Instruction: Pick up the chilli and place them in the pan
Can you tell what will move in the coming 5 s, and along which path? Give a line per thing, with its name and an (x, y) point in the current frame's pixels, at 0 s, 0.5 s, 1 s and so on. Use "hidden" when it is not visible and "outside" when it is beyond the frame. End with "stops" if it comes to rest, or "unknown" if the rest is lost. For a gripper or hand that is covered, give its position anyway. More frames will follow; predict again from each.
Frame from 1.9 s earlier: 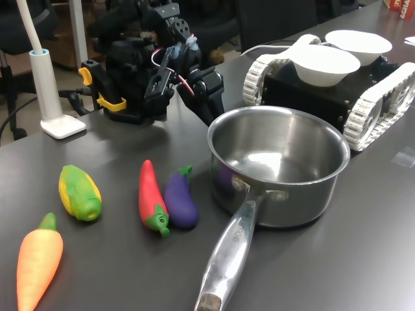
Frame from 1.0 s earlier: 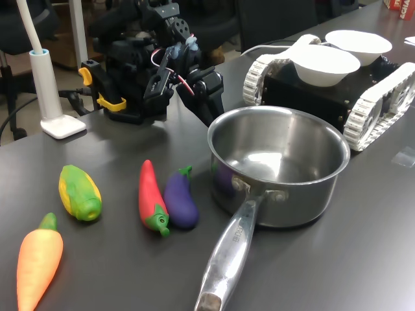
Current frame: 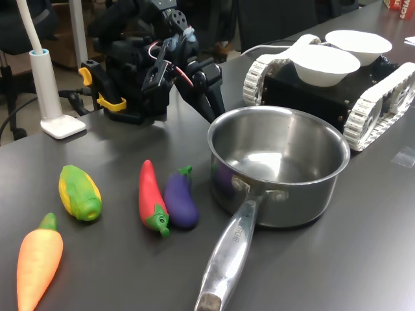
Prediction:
robot's right gripper: (224, 120) (225, 109) (223, 96) (227, 73) (231, 28) outside outside outside outside (223, 23) (215, 51)

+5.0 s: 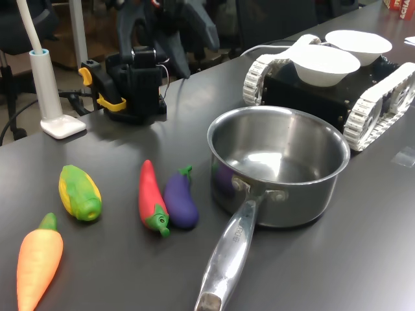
robot's right gripper: (215, 51) (203, 66) (196, 99) (186, 121) (176, 127) (166, 129) (158, 145) (157, 154) (153, 166) (153, 176) (153, 186)

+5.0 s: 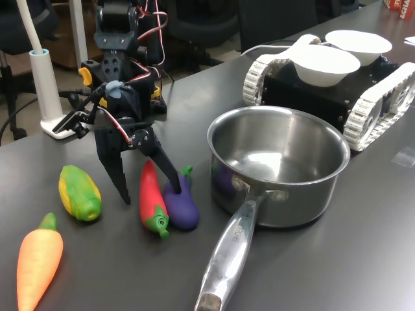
red toy chilli: (152, 201) (140, 206) (127, 211) (123, 213) (123, 213) (123, 213) (123, 213) (121, 213) (117, 213) (116, 204) (124, 181)
purple toy eggplant: (181, 200) (175, 200) (170, 199) (168, 199) (168, 198) (171, 199) (175, 201) stops
robot's right gripper: (153, 187) (150, 191) (143, 191) (142, 193) (142, 195) (136, 195) (134, 196) (125, 199) (124, 197) (129, 189) (137, 168)

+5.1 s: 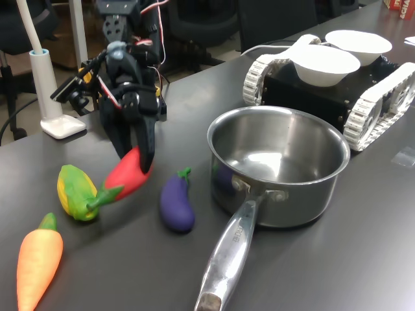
red toy chilli: (125, 178) (130, 147) (136, 117) (161, 85) (196, 56) (235, 32) (255, 29) (260, 54) (262, 81) (268, 98) (272, 114)
robot's right gripper: (140, 164) (146, 131) (156, 100) (181, 62) (213, 28) outside outside (269, 26) (272, 63) (277, 83) (280, 94)

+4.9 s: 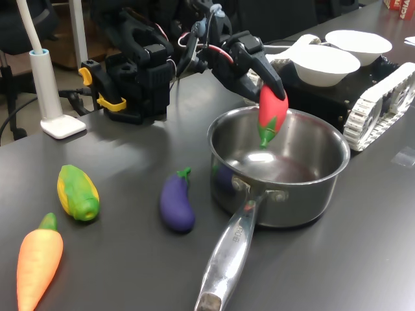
red toy chilli: (272, 112) (273, 121) (267, 134) (282, 152) (297, 169) (301, 173) stops
robot's right gripper: (280, 93) (281, 102) (275, 116) (274, 121) (281, 108) (284, 96) (278, 98) (261, 80) (254, 46) (246, 34) (238, 55)

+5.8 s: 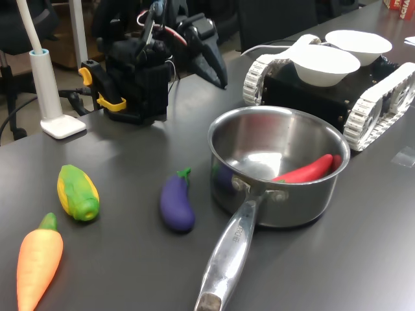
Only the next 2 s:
robot's right gripper: (229, 75) (226, 106) (224, 126) stops

